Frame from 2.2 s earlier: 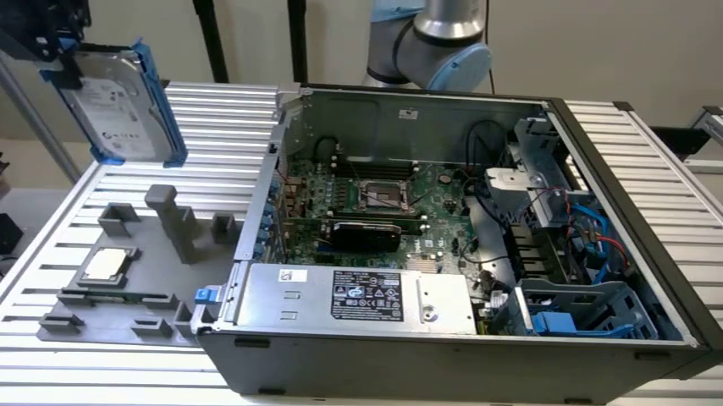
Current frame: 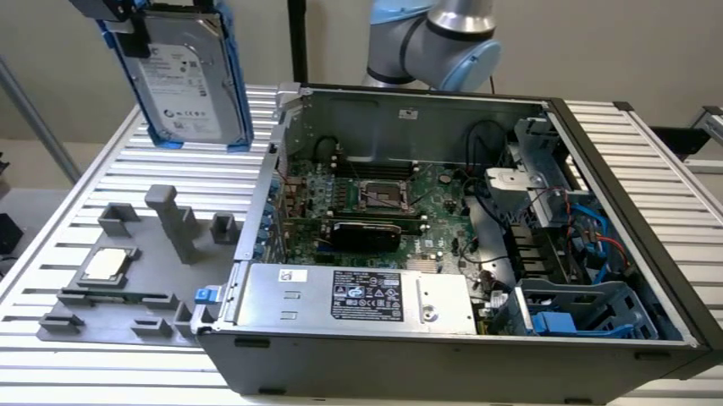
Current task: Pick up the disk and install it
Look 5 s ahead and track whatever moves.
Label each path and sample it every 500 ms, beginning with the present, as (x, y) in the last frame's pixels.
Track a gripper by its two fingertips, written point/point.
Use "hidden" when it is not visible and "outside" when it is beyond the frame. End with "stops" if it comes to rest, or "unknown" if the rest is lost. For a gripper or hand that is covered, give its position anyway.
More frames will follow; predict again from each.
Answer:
hard disk in blue caddy: (184, 78) (204, 79) (224, 81) (244, 82) (265, 85) (291, 90) (316, 96) (342, 101) (371, 108) (401, 115) (431, 122)
gripper: (156, 50)/(156, 50) (176, 48)/(176, 48) (197, 49)/(197, 49) (220, 51)/(220, 51) (244, 56)/(244, 56) (269, 61)/(269, 61) (294, 67)/(294, 67) (320, 73)/(320, 73) (347, 79)/(347, 79) (375, 85)/(375, 85) (403, 92)/(403, 92)

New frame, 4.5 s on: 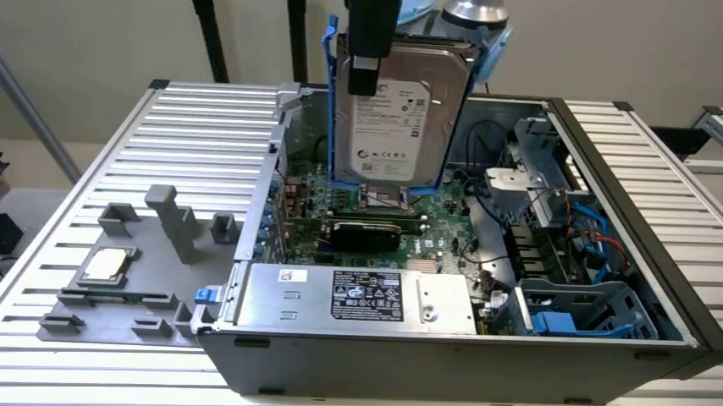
hard disk in blue caddy: (401, 115) (431, 122) (460, 131) (484, 141) (508, 150) (532, 160) (560, 171) (585, 182) (608, 191) (629, 199) (646, 206)
gripper: (375, 85)/(375, 85) (403, 92)/(403, 92) (431, 100)/(431, 100) (457, 109)/(457, 109) (480, 120)/(480, 120) (503, 132)/(503, 132) (531, 143)/(531, 143) (560, 151)/(560, 151) (590, 158)/(590, 158) (618, 166)/(618, 166) (638, 173)/(638, 173)

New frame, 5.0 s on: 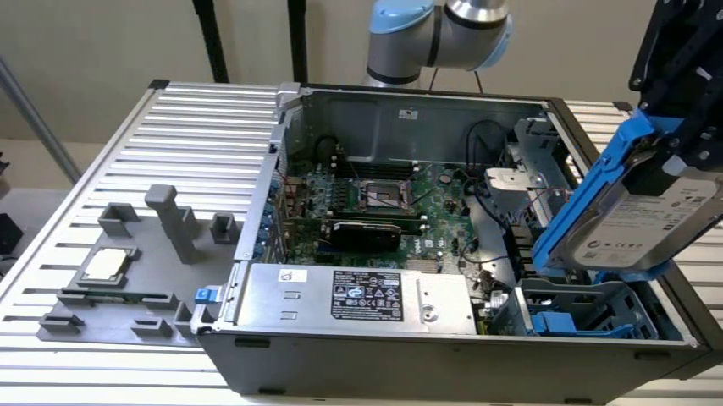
hard disk in blue caddy: (646, 206) (649, 208) (650, 209) (650, 209) (647, 213) (645, 218) (643, 223) (640, 229) (637, 236) (634, 240) (631, 245)
gripper: (638, 173)/(638, 173) (644, 175)/(644, 175) (644, 175)/(644, 175) (644, 175)/(644, 175) (644, 175)/(644, 175) (639, 181)/(639, 181) (634, 190)/(634, 190) (630, 199)/(630, 199) (628, 207)/(628, 207) (626, 211)/(626, 211) (623, 216)/(623, 216)

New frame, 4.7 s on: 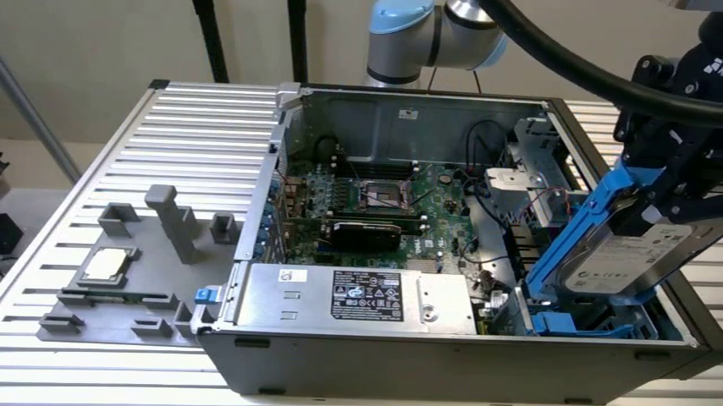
hard disk in blue caddy: (633, 242) (630, 246) (627, 250) (624, 254) (621, 258) (616, 264) (611, 271) (606, 276) (601, 280) (596, 285) (593, 288)
gripper: (625, 213)/(625, 213) (623, 217)/(623, 217) (621, 220)/(621, 220) (619, 223)/(619, 223) (616, 226)/(616, 226) (612, 231)/(612, 231) (607, 237)/(607, 237) (602, 243)/(602, 243) (597, 249)/(597, 249) (592, 253)/(592, 253) (587, 254)/(587, 254)

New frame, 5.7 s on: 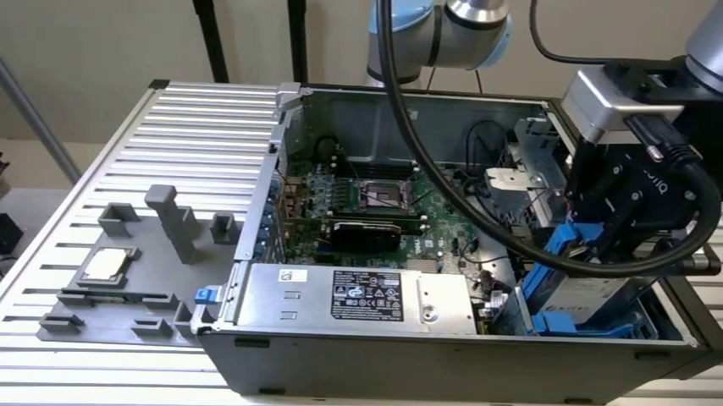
hard disk in blue caddy: (589, 291) (583, 297) (578, 303) (573, 309) (568, 315) stops
gripper: (581, 257)/(581, 257) (578, 261)/(578, 261) (577, 262)/(577, 262) (577, 262)/(577, 262) (577, 262)/(577, 262) (577, 262)/(577, 262) (577, 262)/(577, 262) (577, 262)/(577, 262) (592, 262)/(592, 262) (614, 262)/(614, 262) (637, 261)/(637, 261)

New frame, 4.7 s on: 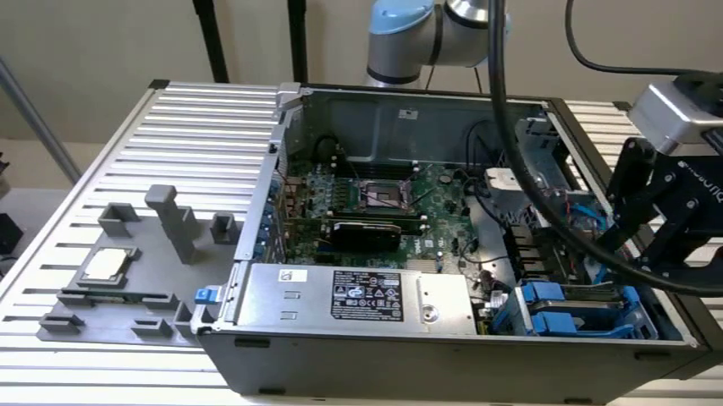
gripper: (623, 262)/(623, 262) (645, 259)/(645, 259) (649, 262)/(649, 262) (643, 267)/(643, 267) (630, 266)/(630, 266) (602, 219)/(649, 291) (593, 219)/(639, 289) (592, 228)/(638, 302) (601, 244)/(651, 324) (607, 250)/(659, 333) (610, 245)/(659, 328)

